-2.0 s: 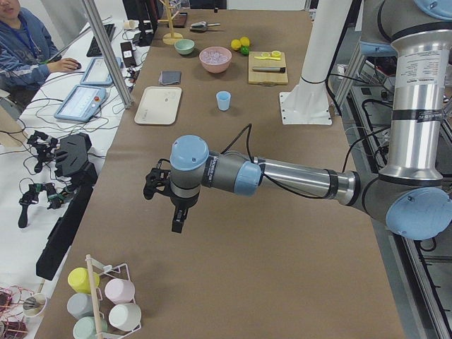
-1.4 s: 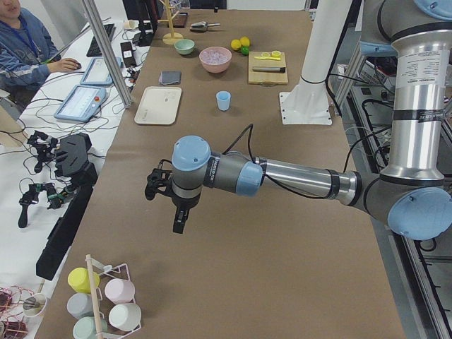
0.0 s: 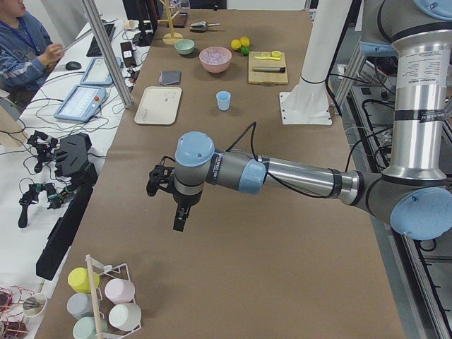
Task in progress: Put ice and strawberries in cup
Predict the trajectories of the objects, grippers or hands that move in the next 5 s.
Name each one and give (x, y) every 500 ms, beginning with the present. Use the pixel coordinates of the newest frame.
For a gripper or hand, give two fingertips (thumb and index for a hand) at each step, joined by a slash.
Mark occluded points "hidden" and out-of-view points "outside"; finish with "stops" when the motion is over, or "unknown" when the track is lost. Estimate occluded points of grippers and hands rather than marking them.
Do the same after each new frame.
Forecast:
seated person's hand: (60, 47)/(64, 50) (30, 23)/(35, 21) (9, 6)/(16, 1) (10, 8)/(17, 1) (11, 9)/(18, 2) (12, 9)/(19, 2) (13, 10)/(19, 3) (13, 10)/(20, 4) (14, 10)/(20, 6) (15, 10)/(21, 6) (17, 9)/(25, 5)
robot's right gripper: (215, 13)/(212, 6) (216, 15)/(213, 9) (213, 29)/(210, 23) (209, 41)/(206, 36) (211, 51)/(208, 45) (213, 58)/(211, 51) (214, 62)/(213, 55) (216, 62)/(215, 56) (219, 65)/(218, 59) (218, 63)/(218, 62) (213, 57)/(213, 57)

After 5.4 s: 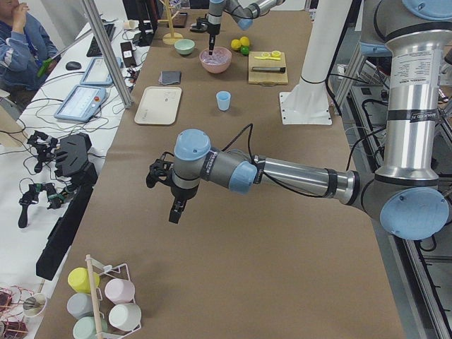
seated person's hand: (18, 8)/(28, 5) (27, 29)/(36, 29) (36, 49)/(44, 52) (41, 60)/(48, 65) stops
robot's left gripper: (175, 221)/(184, 198) (174, 221)/(184, 199) (174, 222)/(183, 199) (173, 222)/(182, 200) (171, 221)/(181, 199) (171, 221)/(180, 199) (171, 220)/(180, 198) (170, 217)/(180, 196) (170, 217)/(179, 195) stops
robot's right gripper: (211, 56)/(211, 54) (208, 59)/(210, 53) (209, 62)/(212, 56) (210, 64)/(213, 59) (211, 65)/(214, 60) (212, 66)/(214, 62) (210, 62)/(211, 60) (208, 57)/(208, 57) (208, 59)/(210, 56) (210, 63)/(213, 56) (211, 64)/(213, 59)

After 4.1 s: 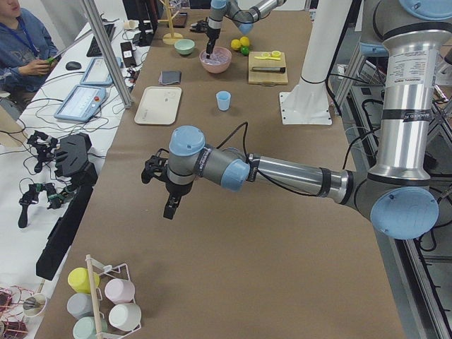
clear ice cube: (211, 61) (211, 61) (211, 61) (211, 61) (211, 61) (211, 61) (209, 57) (207, 54) (206, 58) (213, 71) (220, 80)
robot's right gripper: (208, 60)/(210, 56) (210, 63)/(213, 57) (211, 64)/(213, 59) (211, 65)/(213, 61) (212, 65)/(213, 62) (212, 64)/(213, 62) (209, 58)/(210, 57) (205, 53)/(206, 52) (205, 59)/(206, 58) (214, 74)/(214, 73) (223, 84)/(222, 82)

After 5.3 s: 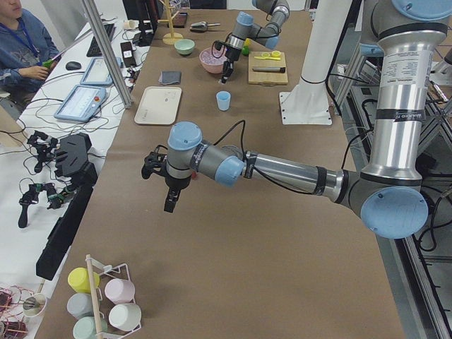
robot's right gripper: (222, 85)/(222, 84) (221, 92)/(220, 91) (225, 94)/(222, 91) (223, 87)/(219, 83) (215, 71)/(212, 66) (210, 57)/(208, 53) (210, 53)/(209, 47) (212, 58)/(212, 53) (216, 64)/(215, 59) (218, 67)/(217, 61) (217, 67)/(217, 63)

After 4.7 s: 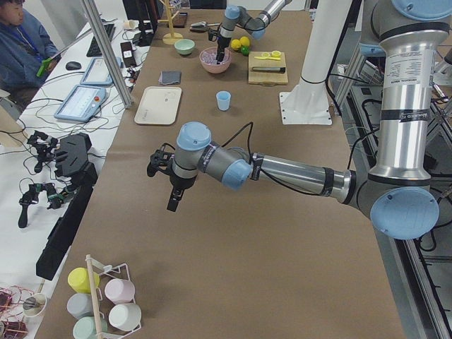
clear ice cube: (218, 61) (216, 61) (215, 60) (213, 60) (210, 60) (211, 65) (216, 75) (218, 81) (220, 88) (219, 90) hidden
robot's right gripper: (218, 67)/(217, 62) (217, 67)/(217, 63) (214, 62)/(214, 61) (211, 58)/(211, 57) (207, 59)/(207, 58) (211, 68)/(210, 67) (218, 78)/(217, 77) (222, 84)/(221, 83) (219, 90)/(218, 89) stops

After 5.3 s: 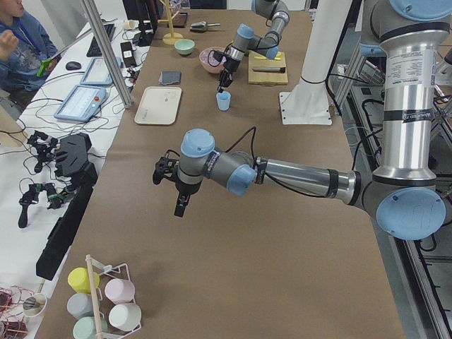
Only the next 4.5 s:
seated person's hand: (11, 32)/(17, 37) (25, 44)/(32, 48) (40, 55)/(46, 58) (54, 60)/(61, 63) (69, 62)/(76, 64) (73, 62)/(80, 65) stops
robot's right gripper: (220, 94)/(219, 92) (222, 93)/(217, 87) (214, 80)/(210, 75) (210, 64)/(207, 60) (210, 56)/(209, 51) (211, 55)/(211, 50) (212, 59)/(212, 53) (215, 63)/(215, 57) (217, 65)/(216, 59) (217, 65)/(217, 62)

